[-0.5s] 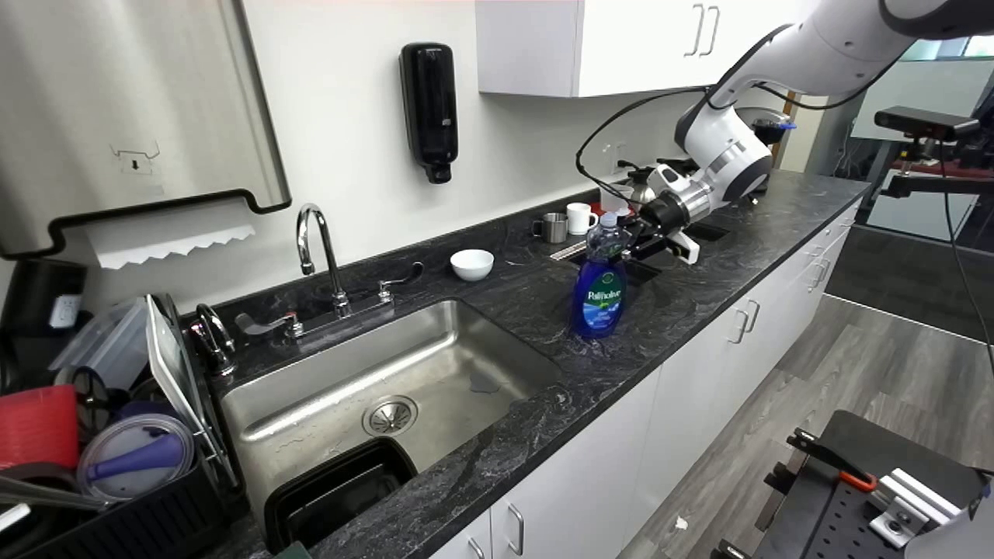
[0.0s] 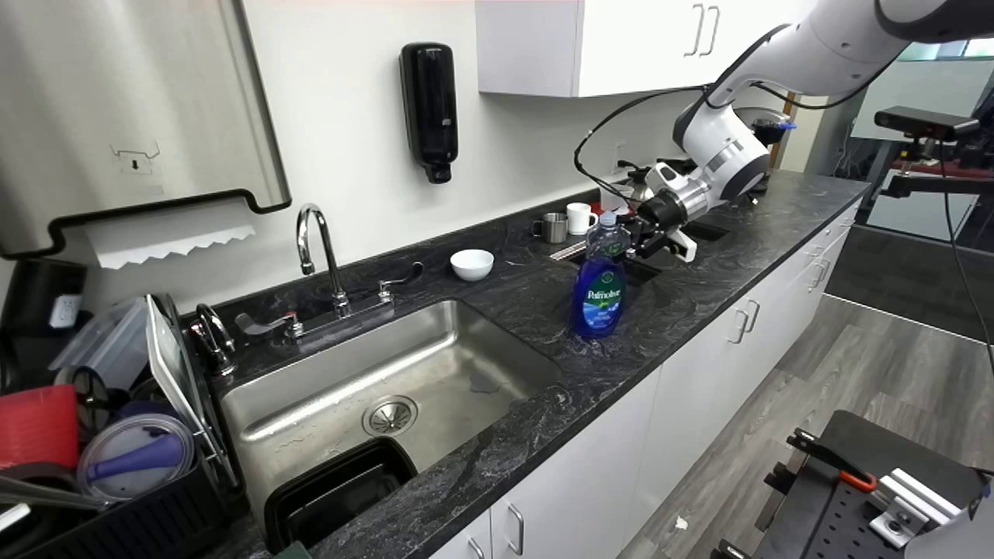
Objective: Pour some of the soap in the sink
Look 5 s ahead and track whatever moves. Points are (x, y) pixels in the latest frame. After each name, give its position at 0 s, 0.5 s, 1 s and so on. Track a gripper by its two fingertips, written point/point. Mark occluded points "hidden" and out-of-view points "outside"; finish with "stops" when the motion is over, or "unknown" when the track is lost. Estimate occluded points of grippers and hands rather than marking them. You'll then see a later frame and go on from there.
gripper: (588, 241)/(612, 260) (589, 240)/(613, 259) (594, 239)/(619, 258) (599, 238)/(623, 257) (610, 236)/(634, 254) (620, 235)/(645, 254) (633, 237)/(660, 254) (644, 233)/(674, 251) (655, 231)/(688, 248) (673, 227)/(713, 241) (697, 220)/(749, 231)

